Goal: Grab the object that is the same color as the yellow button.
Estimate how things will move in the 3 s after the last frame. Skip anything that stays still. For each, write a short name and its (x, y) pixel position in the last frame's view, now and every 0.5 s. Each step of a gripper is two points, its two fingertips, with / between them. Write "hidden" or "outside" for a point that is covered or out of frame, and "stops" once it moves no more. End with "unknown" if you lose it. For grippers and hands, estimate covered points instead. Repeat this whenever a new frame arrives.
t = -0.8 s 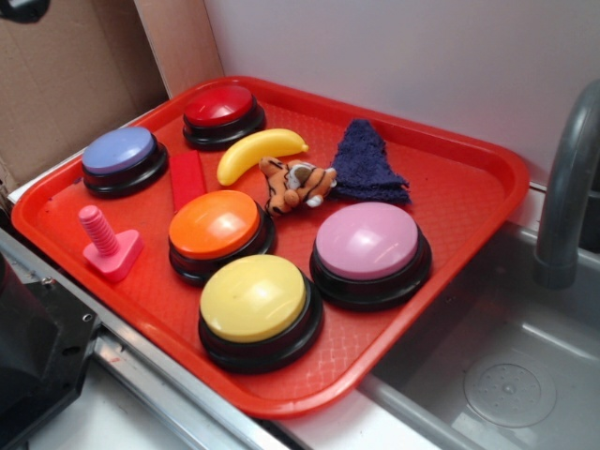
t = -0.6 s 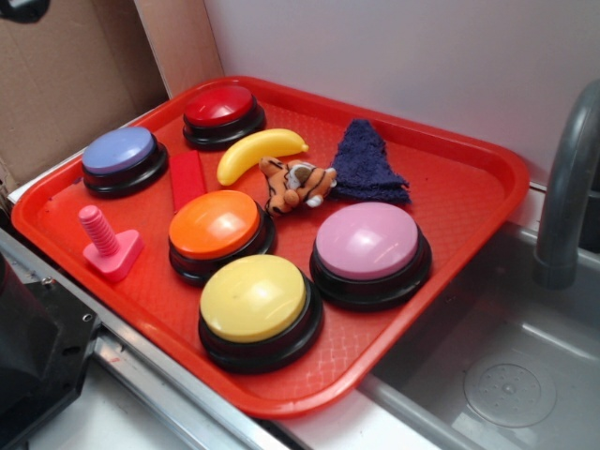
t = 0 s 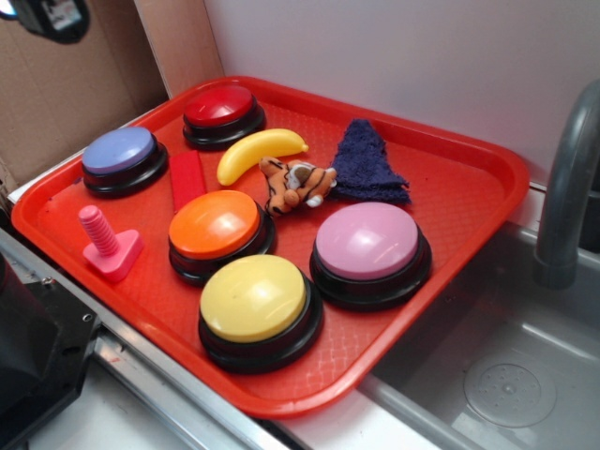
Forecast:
yellow toy banana: (259, 151) (259, 151) (259, 151) (259, 151) (261, 152) (262, 146) (259, 119)
robot's right gripper: (32, 19)/(80, 37) (108, 30)/(164, 48) (184, 81)/(238, 96) (220, 142)/(270, 154) (232, 164)/(282, 178) (244, 169)/(283, 180) (235, 137)/(267, 145)

